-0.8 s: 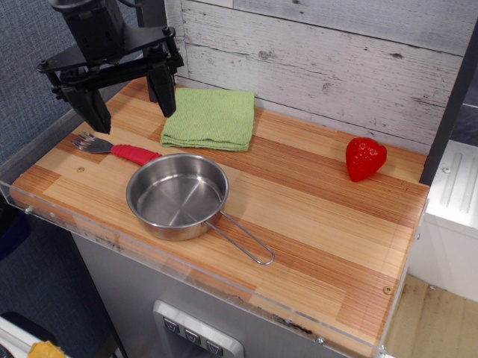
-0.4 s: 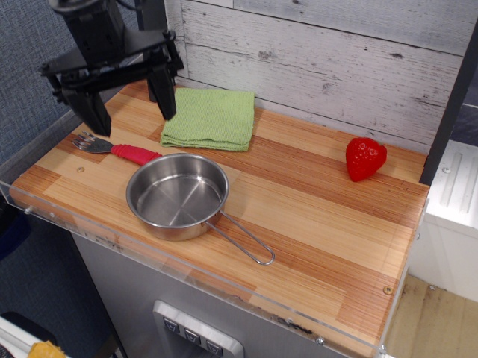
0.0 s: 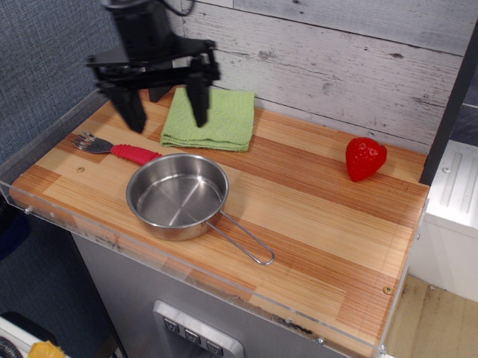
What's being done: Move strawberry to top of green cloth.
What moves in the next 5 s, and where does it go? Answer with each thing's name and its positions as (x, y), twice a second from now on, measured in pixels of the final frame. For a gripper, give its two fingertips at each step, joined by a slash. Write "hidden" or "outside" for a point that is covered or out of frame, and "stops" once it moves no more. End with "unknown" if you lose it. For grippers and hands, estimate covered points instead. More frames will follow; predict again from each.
red toy strawberry: (365, 158) (365, 158) (365, 158) (365, 158) (365, 158) (361, 155) (347, 136) (332, 116) (280, 89) (226, 71) (189, 74)
black robot gripper: (140, 132)/(201, 126) (201, 136)/(259, 146) (252, 146)/(306, 158) (301, 154)/(353, 168) (320, 153)/(370, 169) (328, 154)/(376, 171) (316, 139)/(362, 154) (303, 124)/(347, 136) (253, 100)/(296, 107) (201, 84)/(243, 88) (167, 87)/(205, 89)

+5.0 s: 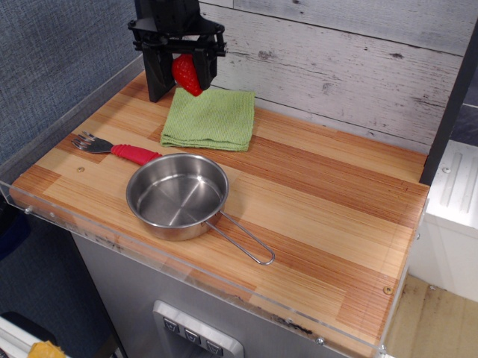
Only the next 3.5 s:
red toy strawberry: (189, 74) (195, 99) (199, 108) stops
black robot gripper: (167, 87)/(205, 89) (173, 109)/(210, 113) (177, 121)/(216, 125) (178, 113)/(220, 116) (177, 81)/(221, 83) (172, 41)/(219, 43) (170, 31)/(217, 33) (170, 31)/(217, 33)

